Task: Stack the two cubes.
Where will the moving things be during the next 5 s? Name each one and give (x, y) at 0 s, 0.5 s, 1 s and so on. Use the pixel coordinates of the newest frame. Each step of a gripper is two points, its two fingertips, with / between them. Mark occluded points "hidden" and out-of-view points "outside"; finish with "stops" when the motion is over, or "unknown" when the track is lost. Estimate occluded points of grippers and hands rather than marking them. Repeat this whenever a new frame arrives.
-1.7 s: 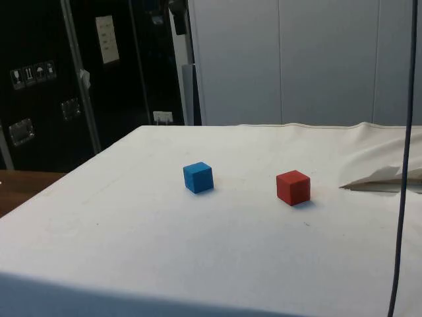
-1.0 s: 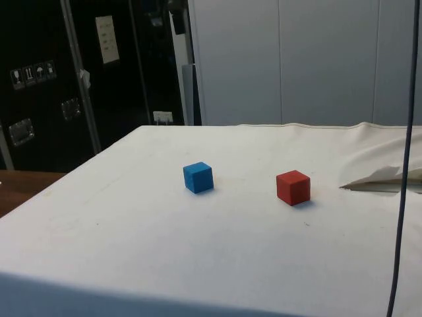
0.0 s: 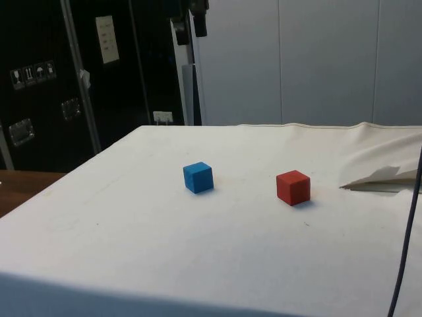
black two-finger gripper: (183, 44)/(201, 36) (197, 50)/(216, 41) (210, 56)/(230, 46) (215, 67)/(237, 56) (218, 79)/(243, 67) (228, 93)/(255, 80) (239, 108)/(268, 93) (247, 123)/(279, 107) (255, 139)/(288, 123) (267, 150)/(300, 135) (278, 161)/(311, 146)

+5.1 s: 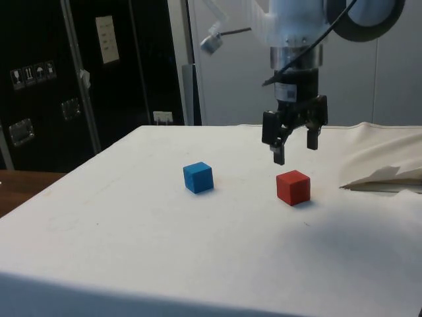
red cube: (293, 188) (293, 188) (293, 188) (293, 188) (293, 188) (293, 188) (295, 187) (297, 186) (289, 170) (279, 150) (265, 132)
black two-finger gripper: (279, 163)/(313, 149) (282, 174)/(318, 160) (281, 180)/(317, 166) (276, 185)/(311, 171) (275, 187)/(310, 174) (278, 188)/(314, 175) (282, 191)/(311, 179) (285, 193)/(308, 181) (277, 177)/(300, 165) (267, 157)/(290, 146) (252, 139)/(277, 128)

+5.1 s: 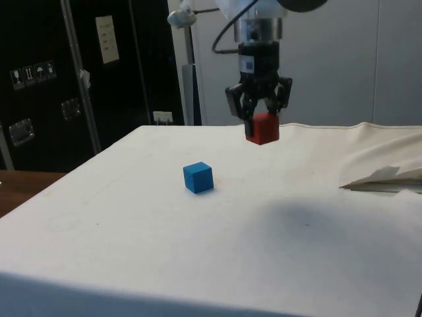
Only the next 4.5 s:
red cube: (262, 128) (244, 125) (222, 124) (204, 130) (192, 141) (193, 149) (196, 156) stops
black two-finger gripper: (249, 135)/(274, 125) (232, 132)/(256, 121) (210, 131)/(233, 121) (192, 137)/(215, 127) (181, 148)/(203, 137) (182, 156)/(203, 145) (185, 162)/(206, 151) (181, 154)/(207, 143) (176, 145)/(207, 134) (173, 139)/(207, 129)

